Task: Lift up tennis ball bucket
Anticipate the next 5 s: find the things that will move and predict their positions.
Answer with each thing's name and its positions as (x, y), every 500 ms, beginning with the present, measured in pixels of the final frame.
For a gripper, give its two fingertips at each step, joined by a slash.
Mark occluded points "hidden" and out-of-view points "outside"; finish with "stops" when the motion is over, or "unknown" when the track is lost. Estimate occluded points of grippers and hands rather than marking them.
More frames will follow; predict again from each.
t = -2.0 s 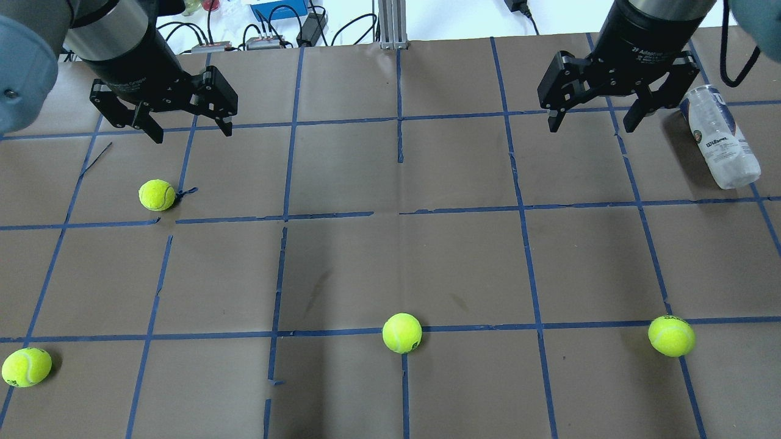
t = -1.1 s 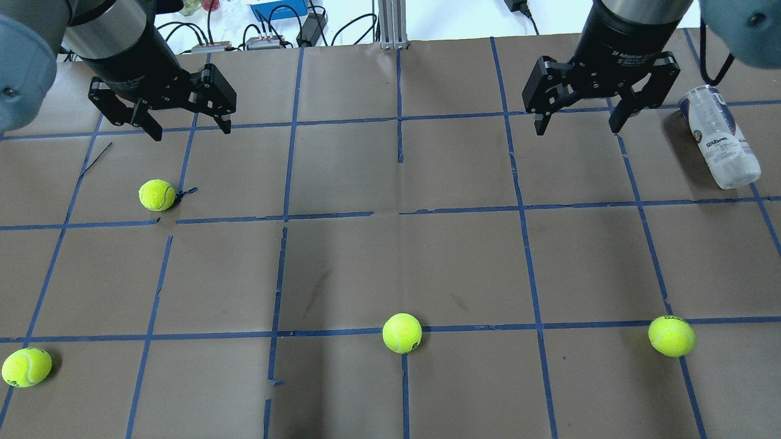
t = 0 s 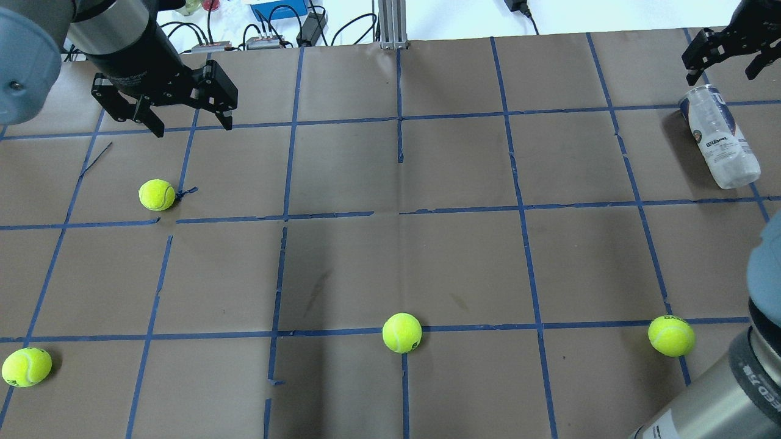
clear tennis ball can with white and navy label: (721, 137) (721, 137) (721, 137) (721, 137) (721, 137) (711, 134) (665, 123) (620, 112) (521, 127) (424, 161) (404, 185)
robot's right gripper: (693, 80)/(747, 75) (693, 72)/(740, 60) (694, 85)/(736, 73) (689, 92)/(729, 82) (687, 101)/(726, 93) (687, 102)/(723, 96) (688, 80)/(718, 73) (596, 68)/(621, 53) (471, 116)/(484, 92) (379, 166)/(381, 139) (357, 195)/(356, 168)

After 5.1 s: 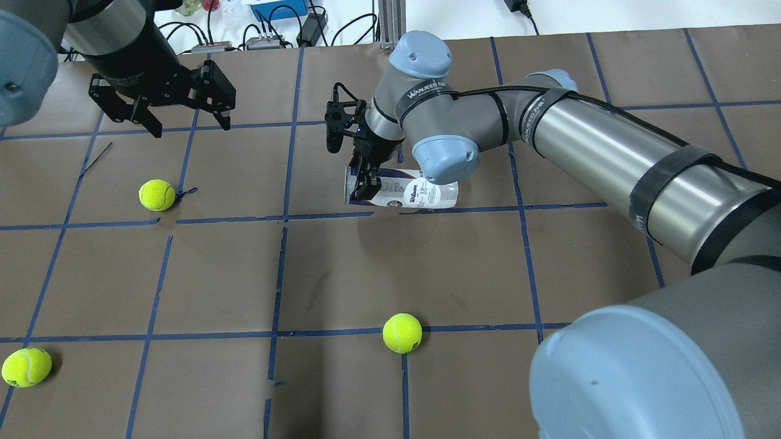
clear tennis ball can with white and navy label: (402, 188) (392, 202) (386, 210) (386, 209) (386, 209) (386, 209) (386, 209) (390, 208) (400, 199) (406, 176) (384, 144)
robot's left gripper: (162, 131)/(225, 124) (164, 132)/(227, 125) (166, 132)/(228, 125) (168, 136)/(230, 129) (222, 154)/(274, 138) (282, 179)/(322, 161) (317, 201)/(350, 183) (339, 211)/(367, 190) (351, 198)/(371, 177) (373, 158)/(374, 156) (357, 115)/(359, 113)
robot's right gripper: (354, 198)/(353, 170) (344, 213)/(342, 182) (387, 186)/(390, 150) (470, 150)/(482, 113) (522, 135)/(557, 100) (551, 129)/(608, 112) (575, 133)/(642, 134) (569, 133)/(634, 132) (565, 133)/(626, 133) stops

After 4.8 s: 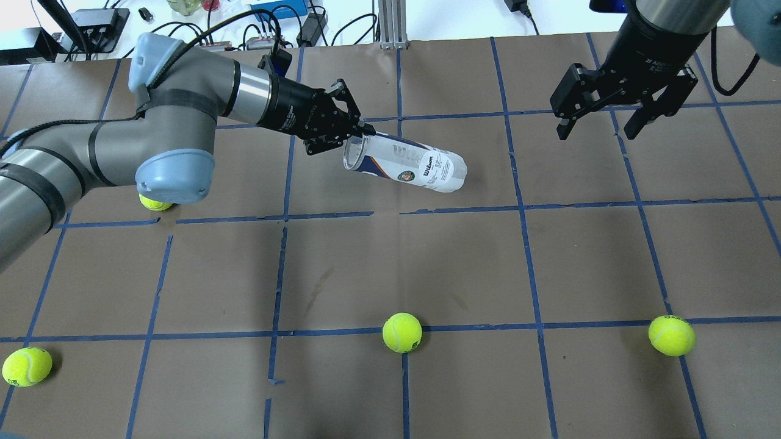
clear tennis ball can with white and navy label: (405, 161) (358, 123) (348, 120) (342, 121) (338, 121) (338, 120) (336, 121) stops
robot's left gripper: (372, 136)/(373, 134) (343, 92)/(345, 91) (349, 87)/(352, 87) (350, 94)/(353, 94) (348, 93)/(351, 94) (349, 97)/(352, 98) (346, 102)/(355, 104) (307, 80)/(342, 88) (234, 100)/(294, 106) (180, 145)/(244, 143) (181, 144)/(244, 140)

